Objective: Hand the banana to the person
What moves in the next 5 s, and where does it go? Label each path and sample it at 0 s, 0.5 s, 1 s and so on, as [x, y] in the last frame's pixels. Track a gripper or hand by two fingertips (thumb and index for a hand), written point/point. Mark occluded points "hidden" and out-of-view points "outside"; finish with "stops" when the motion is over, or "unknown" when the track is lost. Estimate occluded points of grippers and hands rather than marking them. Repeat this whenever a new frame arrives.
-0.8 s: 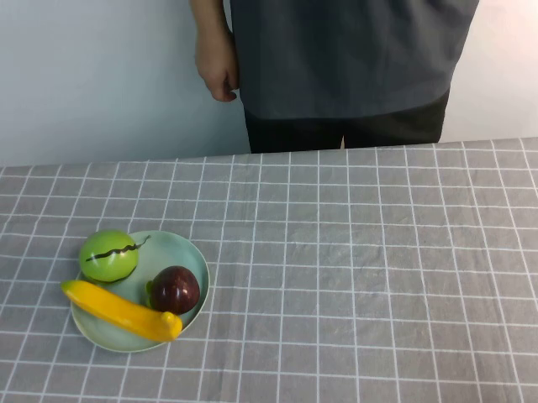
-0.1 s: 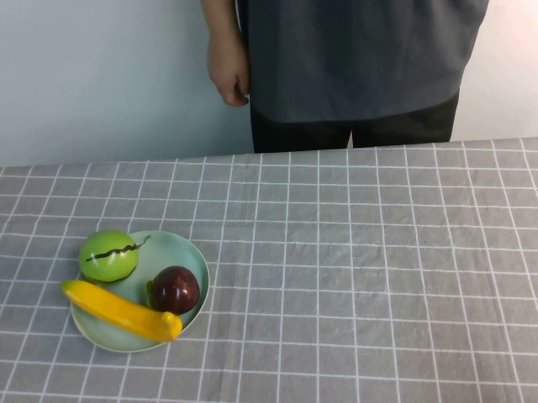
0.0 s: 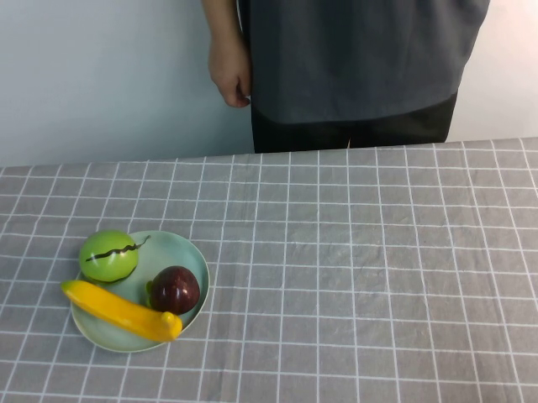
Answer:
yellow banana: [122, 311] [122, 311] [122, 311] [122, 311] [122, 311] [122, 311] [122, 311] [122, 311] [122, 313] [138, 270] [156, 219]
green striped toy watermelon: [108, 255] [108, 255] [108, 255] [108, 255] [108, 255] [108, 255] [111, 254] [115, 252] [120, 249] [114, 254] [108, 258]
dark purple mangosteen: [173, 290] [173, 290] [173, 290] [173, 290] [173, 290] [173, 290] [173, 290] [173, 290] [173, 291] [169, 279] [165, 268]
human hand: [246, 94]/[249, 102] [246, 95]/[249, 103] [246, 95]/[249, 104] [246, 96]/[249, 104] [247, 96]/[250, 104] [247, 97]/[250, 104] [247, 97]/[250, 104] [247, 97]/[250, 105] [247, 98]/[250, 106] [248, 115]/[247, 131] [242, 125]/[240, 151]
robot's left gripper: outside outside outside [37, 396]/[37, 396] [68, 342]/[68, 342] [100, 334]/[100, 335] [90, 294]/[79, 321] [105, 286]/[90, 316] [111, 294]/[95, 322] [99, 302]/[89, 323] [122, 216]/[135, 239]

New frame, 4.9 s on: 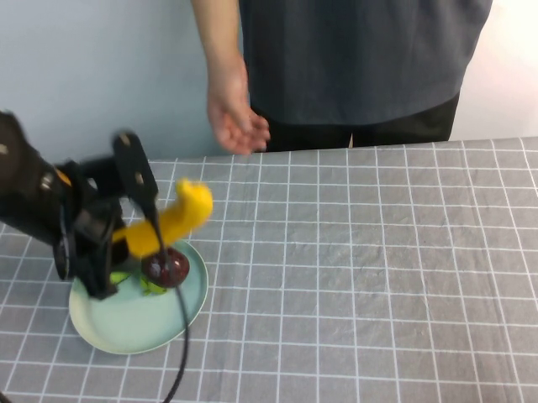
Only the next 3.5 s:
yellow banana: [151, 234] [169, 176] [186, 118] [191, 107] [195, 104] [192, 107] [175, 106] [165, 110]
human hand: [249, 129]/[245, 152] [221, 112]/[227, 148] [194, 94]/[208, 144] [203, 81]/[213, 131] [204, 80]/[214, 128] [199, 85]/[213, 132] [181, 85]/[196, 131] [171, 90]/[186, 135]
robot's left gripper: [119, 241]/[127, 265] [152, 133]/[170, 155] [149, 147]/[167, 165] [104, 107]/[151, 151] outside outside outside outside

